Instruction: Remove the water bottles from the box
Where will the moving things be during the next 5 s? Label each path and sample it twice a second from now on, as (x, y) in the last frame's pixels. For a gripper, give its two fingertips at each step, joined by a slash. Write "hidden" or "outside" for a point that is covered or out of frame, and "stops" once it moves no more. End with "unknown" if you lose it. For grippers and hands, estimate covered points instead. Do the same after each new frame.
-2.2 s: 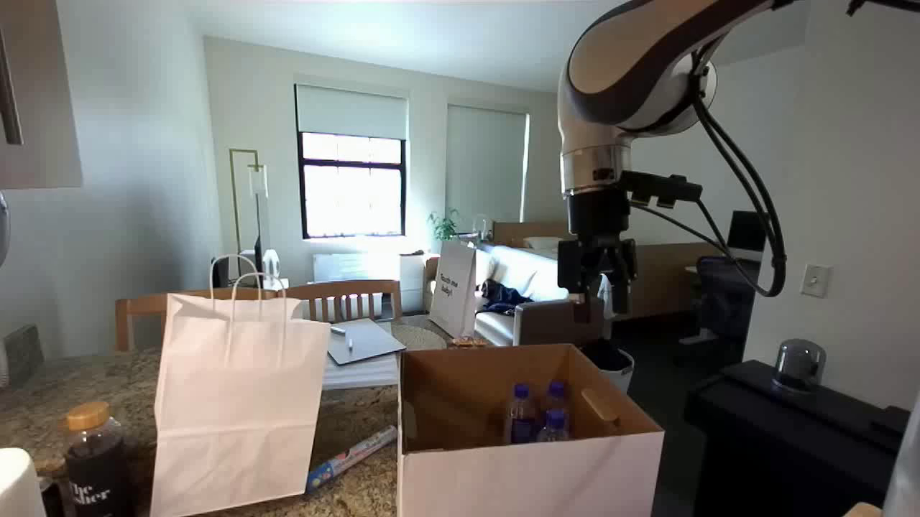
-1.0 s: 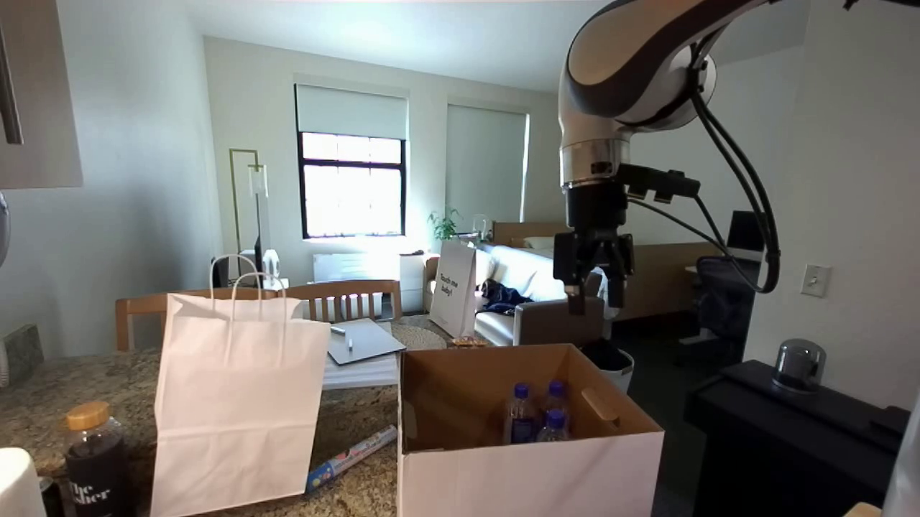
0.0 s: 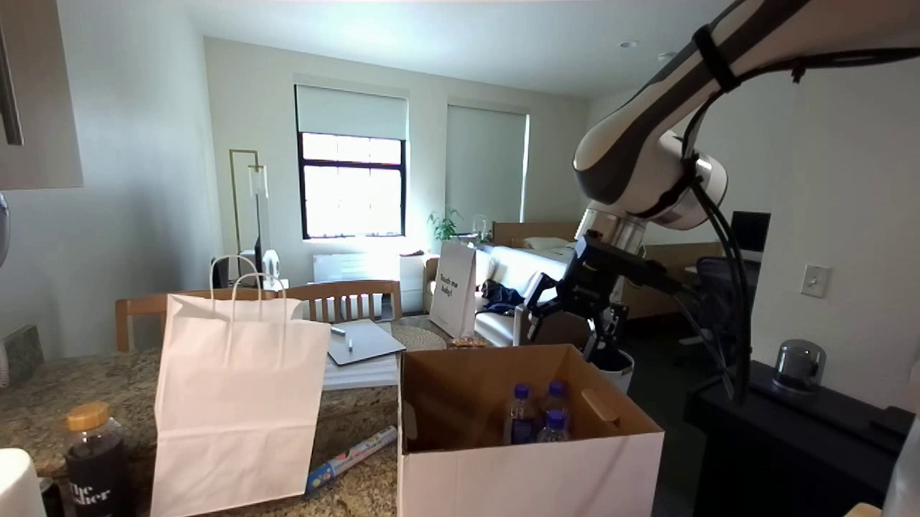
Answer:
gripper: (585, 359)/(534, 341) (577, 371)/(530, 354) (585, 385)/(532, 373) (589, 393)/(534, 389) (591, 407)/(537, 402) (601, 416)/(549, 410) (587, 414)/(538, 407) (581, 413)/(533, 407) (582, 421)/(534, 417) (571, 428)/(546, 426) (564, 423)/(546, 421)

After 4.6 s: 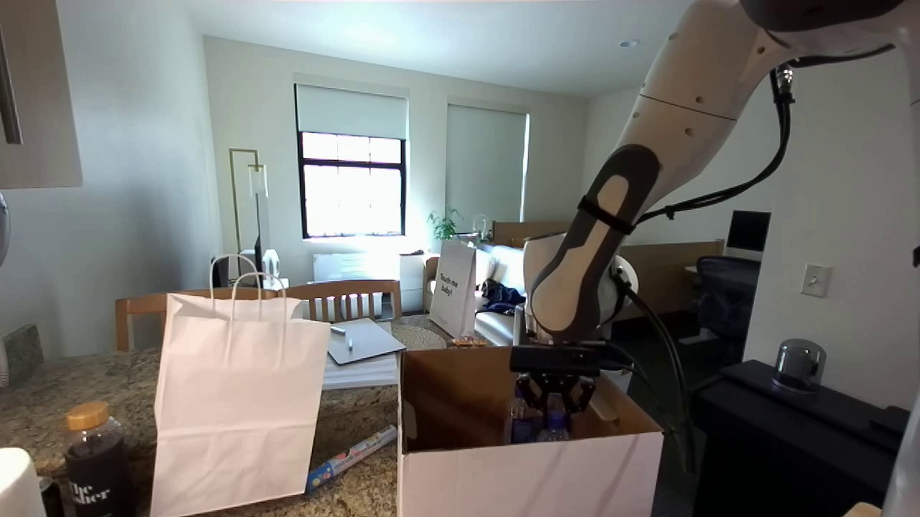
clear water bottle with blue cap: (552, 458) (549, 438) (548, 370) (543, 302) (491, 308) (434, 369) (387, 397) (350, 423) (322, 475) (291, 516) (259, 516)
gripper: (568, 429)/(548, 427) (562, 418)/(543, 415) (571, 371)/(550, 370) (563, 262)/(542, 261) (514, 258)/(491, 257) (458, 305)/(432, 308) (393, 338)/(364, 344) (385, 335)/(356, 340) (338, 404)/(306, 413) (309, 476)/(278, 488) (266, 514)/outside

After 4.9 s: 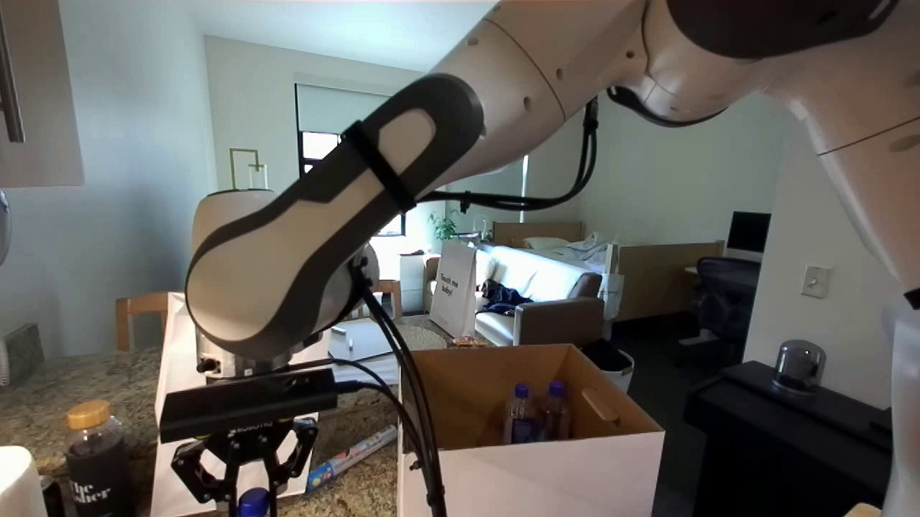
gripper: (272, 513)/outside outside outside outside (291, 485)/(206, 498) (396, 374)/(326, 380) (485, 325)/(430, 314) (495, 309)/(444, 296) (571, 287)/(525, 285) (537, 311)/(490, 315) (537, 309)/(492, 312)

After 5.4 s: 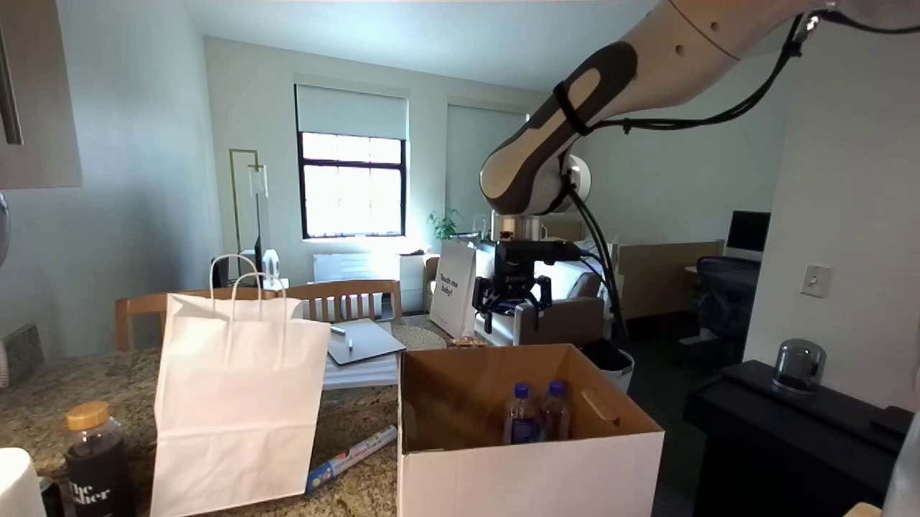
gripper: (532, 329)/(490, 332) (557, 336)/(517, 343) (555, 338)/(514, 344) (547, 352)/(507, 355) (536, 371)/(497, 367) (537, 373)/(498, 369) (537, 373)/(498, 368) (543, 370)/(502, 365) (551, 381)/(509, 379) (542, 390)/(502, 392) (550, 390)/(515, 394)

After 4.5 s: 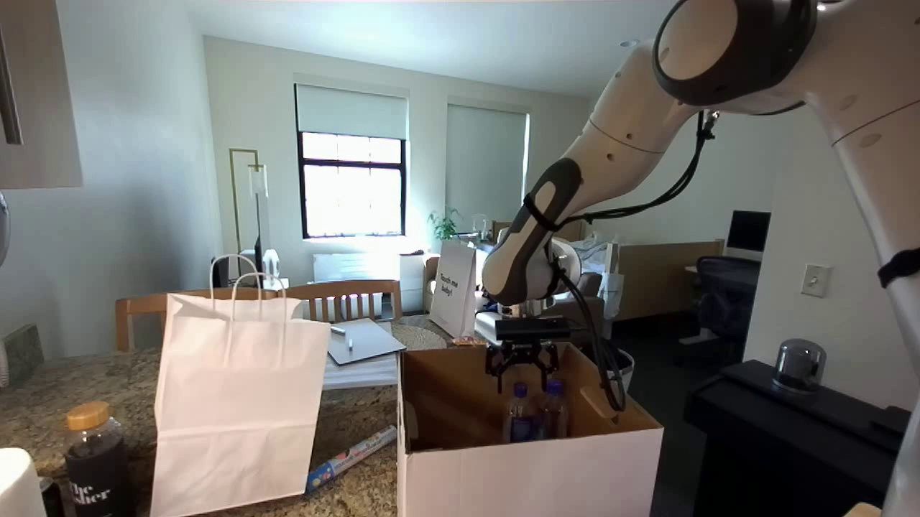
clear water bottle with blue cap: (520, 425) (522, 424) (524, 424) (525, 401) (525, 375) (533, 324) (516, 275) (484, 253) (459, 261) (404, 297) (305, 358)
gripper: (543, 390)/(502, 392) (549, 390)/(515, 394) (533, 390)/(517, 392) (531, 389)/(516, 391) (529, 358)/(515, 359) (544, 291)/(529, 291) (540, 226)/(523, 226) (491, 210)/(474, 212) (483, 211)/(466, 213) (428, 231)/(410, 234) (315, 280)/(292, 288)

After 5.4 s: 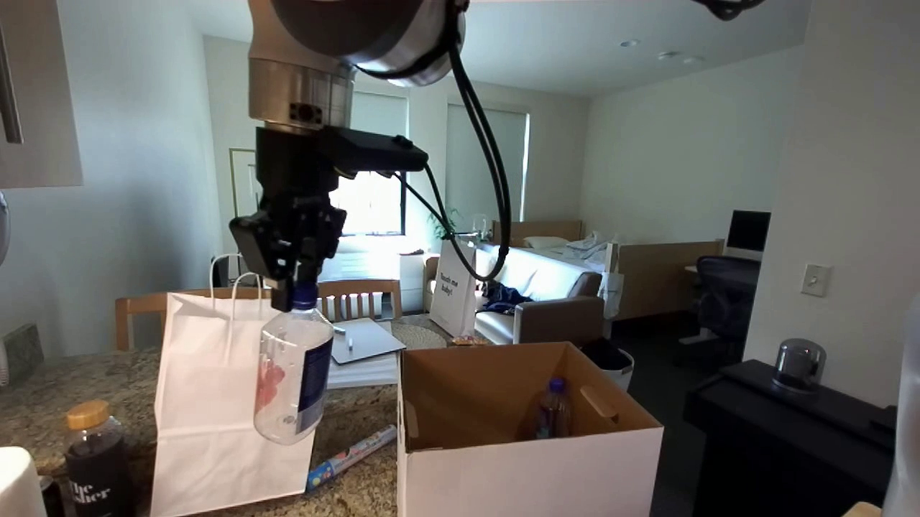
clear water bottle with blue cap: (293, 369) (255, 400) (149, 504) (118, 515) hidden hidden hidden hidden hidden hidden hidden
gripper: (306, 298)/(284, 308) (269, 318)/(246, 330) (156, 410)/(126, 434) (97, 511)/outside (98, 515)/outside outside outside outside outside (195, 496)/outside (276, 393)/(236, 438)

